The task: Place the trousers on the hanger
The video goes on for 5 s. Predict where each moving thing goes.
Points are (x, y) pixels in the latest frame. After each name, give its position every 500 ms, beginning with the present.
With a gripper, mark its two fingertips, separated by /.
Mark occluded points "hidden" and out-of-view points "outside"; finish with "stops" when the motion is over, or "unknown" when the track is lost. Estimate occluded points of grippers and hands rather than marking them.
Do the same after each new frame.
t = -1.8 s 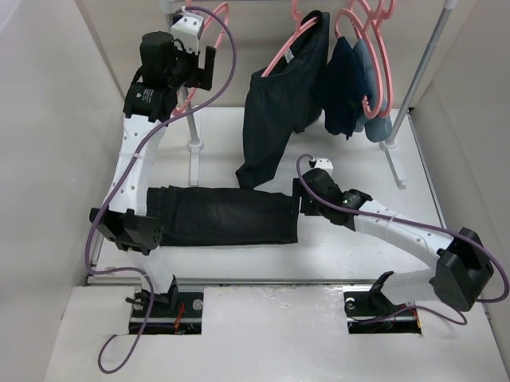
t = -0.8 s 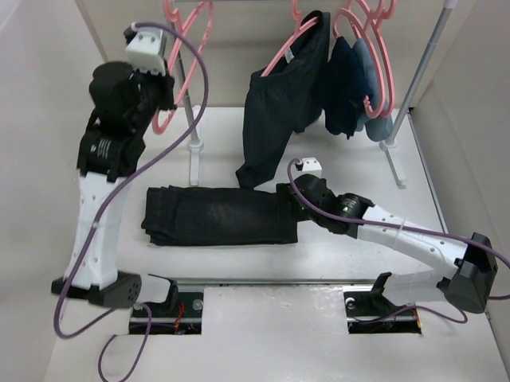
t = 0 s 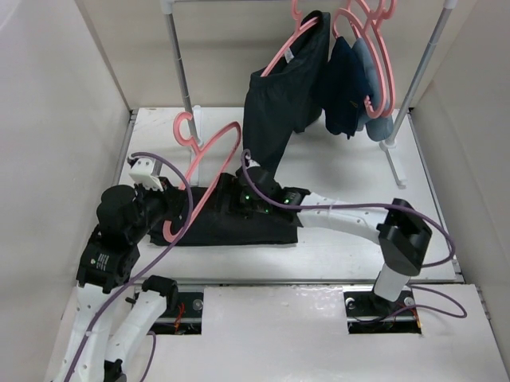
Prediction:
pink plastic hanger: (202, 175) (202, 178) (204, 187) (209, 203) (212, 207) (207, 218) (217, 222) (219, 223) (216, 224) (211, 224) (212, 224)
black folded trousers: (220, 216) (220, 216) (220, 216) (220, 216) (220, 216) (220, 216) (220, 216) (220, 216) (194, 216) stops
robot's left gripper: (187, 191)/(189, 191) (186, 193)/(188, 193) (191, 198)/(193, 198) (186, 198)/(214, 205) (188, 185)/(192, 185) (190, 194)/(192, 194) (199, 200)/(201, 199) (199, 205)/(201, 204) (199, 205)/(201, 205) (195, 206)/(196, 205) (194, 205)/(196, 205)
robot's right gripper: (204, 206)/(225, 211) (213, 212)/(231, 219) (196, 203)/(212, 211) (205, 220)/(207, 221) (210, 223)/(212, 223) (227, 227)/(245, 229) (284, 229)/(308, 235) (289, 233)/(289, 233) (211, 222)/(211, 222) (207, 235)/(207, 235) (215, 233)/(226, 226)

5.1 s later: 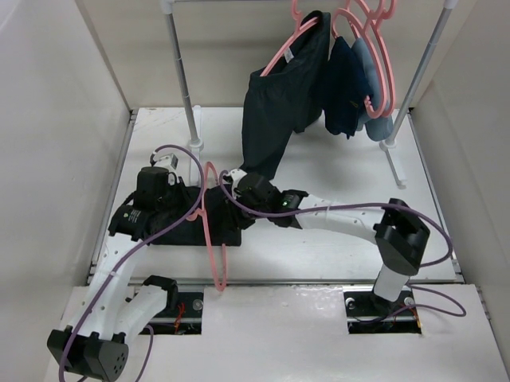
pink plastic hanger: (212, 224) (210, 223) (208, 223) (207, 219) (217, 223) (222, 217) (225, 217) (230, 206) (235, 202) (240, 205) (233, 197)
black folded trousers: (193, 216) (191, 214) (191, 215) (191, 215) (190, 214) (190, 213) (191, 213) (188, 203) (183, 207) (192, 206) (199, 195)
robot's left gripper: (194, 205)/(196, 204) (194, 205)/(195, 204) (195, 200)/(196, 200) (194, 200)/(196, 200) (168, 162)/(200, 161) (173, 187)/(200, 183) (201, 206)/(211, 207) (194, 175)/(195, 176) (171, 196)/(173, 198) (161, 215)/(163, 216) (126, 174)/(155, 181)
robot's right gripper: (222, 228)/(227, 224) (197, 202)/(197, 202) (206, 213)/(214, 210) (196, 232)/(208, 225) (210, 233)/(212, 233) (216, 227)/(218, 228) (218, 225)/(220, 226) (226, 212)/(227, 213) (236, 200)/(236, 200) (244, 200)/(245, 200) (234, 199)/(235, 199)

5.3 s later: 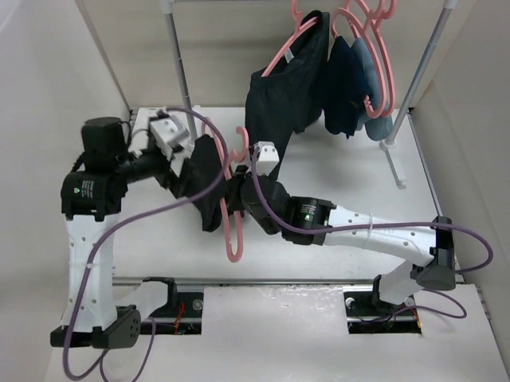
pink plastic hanger: (226, 185) (214, 164) (215, 152) (221, 152) (231, 157) (228, 155) (228, 166) (227, 171) stops
black folded trousers: (204, 183) (197, 160) (211, 147) (218, 150) (235, 160) (229, 154) (214, 166) (214, 169) (221, 168) (217, 167) (216, 170)
dark trousers with white label: (282, 99) (282, 99) (282, 99) (285, 100) (288, 103) (291, 108) stops
robot's left gripper: (185, 149)/(205, 177) (220, 188)/(233, 215) (221, 194)/(226, 199) (221, 193)/(225, 195) (228, 179)/(231, 179) (225, 177)/(228, 178) (224, 183)/(227, 185) (224, 186)/(239, 195) (230, 191)/(238, 197) stops
robot's right gripper: (223, 181)/(224, 181) (210, 156)/(211, 156) (208, 157)/(209, 157) (207, 152)/(213, 152) (210, 142)/(236, 141) (224, 142)/(237, 144) (228, 159)/(228, 159) (223, 167)/(223, 167) (221, 161)/(222, 161) stops

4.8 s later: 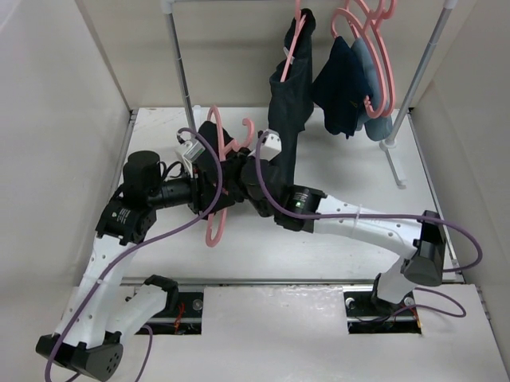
pink plastic hanger: (221, 171) (221, 170) (217, 166) (225, 174) (230, 168) (230, 162) (227, 160) (231, 160) (227, 147) (223, 123) (216, 74)
black folded trousers: (214, 166) (201, 166) (177, 159) (214, 170) (234, 162) (237, 155) (229, 157) (241, 164) (238, 155) (238, 133) (232, 86)
robot's left gripper: (229, 196)/(234, 200) (232, 194)/(236, 198) (233, 196)/(235, 199) (233, 186)/(245, 197) (233, 195)/(235, 196) (226, 188)/(229, 190) (230, 182)/(233, 182) (233, 176)/(234, 176) (228, 160)/(229, 160) (227, 142)/(227, 141) (221, 83)/(221, 81)
robot's right gripper: (218, 163)/(219, 163) (214, 161)/(224, 161) (217, 161)/(217, 161) (225, 167)/(225, 167) (229, 162)/(230, 163) (221, 156)/(223, 157) (215, 152)/(229, 155) (210, 148)/(233, 152) (220, 141)/(245, 144) (238, 152)/(264, 148) (260, 148)/(288, 139)

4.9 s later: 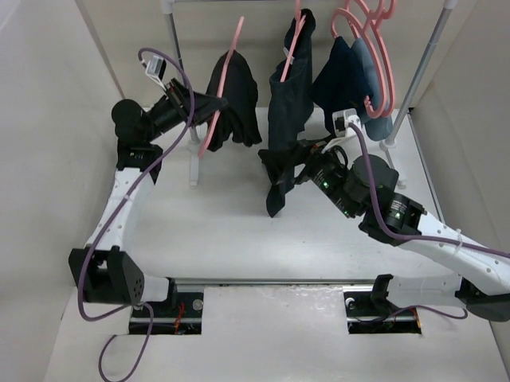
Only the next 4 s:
pink plastic hanger: (221, 88) (212, 57) (213, 49) (215, 50) (215, 52) (211, 59) (207, 59) (213, 59) (222, 60)
black folded trousers: (233, 102) (228, 69) (226, 68) (228, 67) (228, 76) (224, 106) (224, 93) (223, 91) (225, 104)
robot's left gripper: (225, 100)/(225, 99) (217, 59)/(217, 57) (217, 59)/(217, 57) (213, 59)/(214, 55) (204, 79)/(227, 78) (171, 93)/(204, 101) (154, 126)/(191, 138) (145, 174)/(181, 178) (120, 193)/(153, 181)
robot's right gripper: (260, 149)/(287, 141) (253, 127)/(283, 118) (252, 117)/(282, 109) (255, 122)/(284, 113) (268, 140)/(295, 129) (269, 159)/(296, 150) (275, 179)/(301, 169) (283, 204)/(308, 197) (317, 217)/(341, 223)

